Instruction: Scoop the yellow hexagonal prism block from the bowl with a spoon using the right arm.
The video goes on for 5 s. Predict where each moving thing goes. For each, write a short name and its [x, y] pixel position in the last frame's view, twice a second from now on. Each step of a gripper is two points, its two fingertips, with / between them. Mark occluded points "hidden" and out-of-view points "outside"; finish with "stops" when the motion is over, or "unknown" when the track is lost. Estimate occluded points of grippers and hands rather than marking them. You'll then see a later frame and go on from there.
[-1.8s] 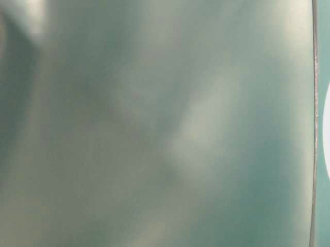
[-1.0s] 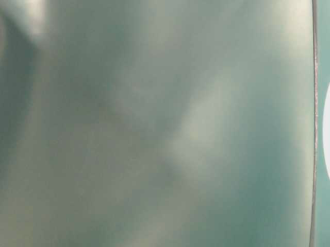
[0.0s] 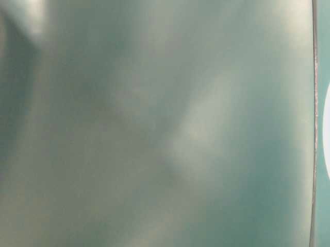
red plastic spoon: hidden hidden [287, 46] [300, 65] [312, 74] hidden hidden hidden hidden hidden [287, 107]
black robot gripper: outside outside [265, 16]/[262, 19] [279, 47]/[275, 51] [299, 66]/[295, 69] [313, 71]/[311, 74] [327, 76]/[326, 79] [329, 94]/[329, 96] [329, 107]/[329, 109] [321, 101]/[319, 103] [276, 88]/[272, 91]

